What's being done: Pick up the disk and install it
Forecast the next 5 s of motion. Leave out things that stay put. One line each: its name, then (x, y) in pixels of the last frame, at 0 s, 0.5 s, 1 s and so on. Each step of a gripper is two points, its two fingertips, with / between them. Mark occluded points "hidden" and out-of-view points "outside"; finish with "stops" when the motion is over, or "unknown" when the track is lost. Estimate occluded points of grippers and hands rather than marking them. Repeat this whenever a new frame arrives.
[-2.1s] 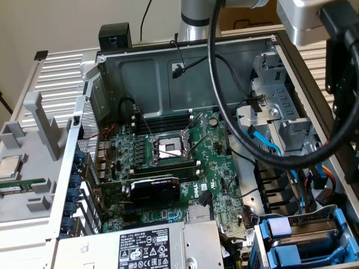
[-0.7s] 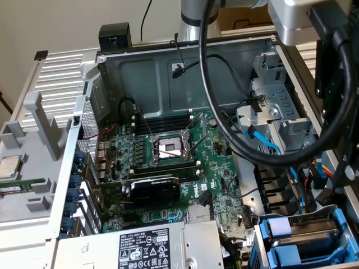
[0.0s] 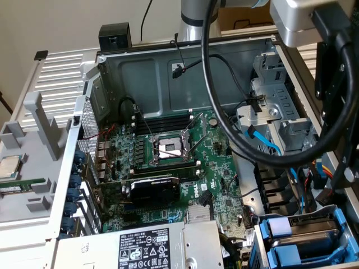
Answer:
black robot gripper: (330, 193)/(325, 157) (332, 194)/(327, 157) (335, 194)/(329, 156) (337, 194)/(332, 156) (338, 194)/(333, 156) (339, 195)/(333, 157) (339, 195)/(333, 158) (337, 196)/(331, 160) (334, 196)/(328, 162) (329, 197)/(324, 163) (327, 197)/(322, 164)

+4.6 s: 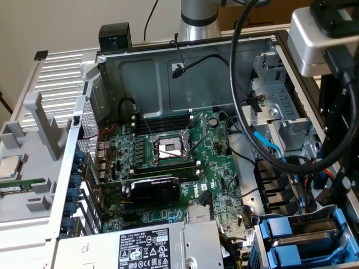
power cable with blue and black connectors: (324, 180) (324, 180) (324, 180) (323, 180) (322, 180) (320, 179) (318, 179) (317, 179) (316, 179) stops
black robot gripper: (328, 197)/(323, 164) (326, 196)/(322, 164) (324, 196)/(321, 164) (322, 194)/(319, 164) (319, 192)/(316, 163) (315, 189)/(314, 163) (312, 187)/(312, 163) (310, 187)/(310, 163) (308, 186)/(309, 164) (306, 186)/(308, 165) (304, 186)/(307, 165)

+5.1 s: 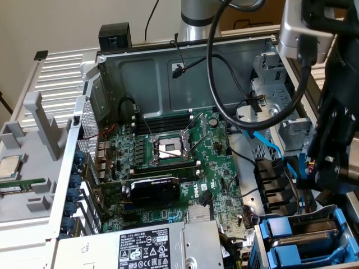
black robot gripper: (304, 186)/(306, 165) (302, 185)/(305, 166) (300, 184)/(303, 166) (299, 183)/(302, 166) (298, 183)/(302, 166) (297, 182)/(301, 166) (297, 182)/(301, 167) (297, 181)/(300, 167) (297, 180)/(300, 168) (297, 180)/(300, 168) (297, 179)/(299, 171)

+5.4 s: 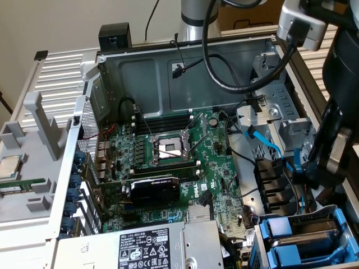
power cable with blue and black connectors: (310, 175) (308, 176) (306, 177) (304, 178) (301, 178) (299, 178) (300, 179) (301, 182) (301, 183) (301, 185) (301, 186)
black robot gripper: (297, 178)/(299, 173) (294, 179)/(296, 173) (291, 179)/(293, 173) (288, 179)/(289, 174) (284, 179)/(286, 173) (283, 179)/(284, 174) (283, 181)/(284, 175) (284, 183)/(286, 178) (284, 185)/(286, 179) (284, 186)/(286, 181) (284, 188)/(286, 182)

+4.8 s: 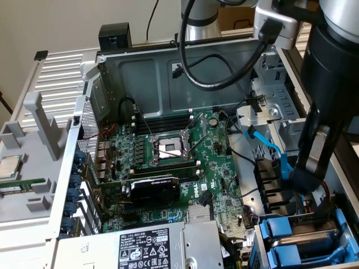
power cable with blue and black connectors: (301, 186) (301, 187) (301, 188) (300, 190) (300, 191) (302, 189) (305, 190) stops
black robot gripper: (284, 187)/(286, 182) (284, 189)/(286, 183) (284, 191)/(286, 185) (284, 193)/(286, 187) (285, 194)/(286, 189) (287, 193)/(288, 187) (290, 194)/(291, 188) (292, 193)/(294, 188) stops

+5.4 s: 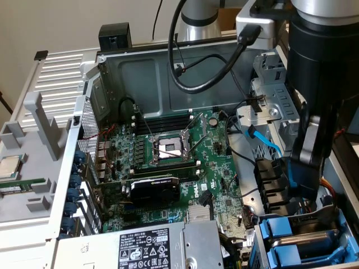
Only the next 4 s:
black robot gripper: (294, 196)/(296, 191) (293, 196)/(294, 190) (292, 195)/(293, 189) (291, 194)/(292, 188) (291, 194)/(292, 188) (291, 198)/(292, 182) (291, 199)/(292, 176) (291, 196)/(291, 168) (292, 190)/(291, 160)

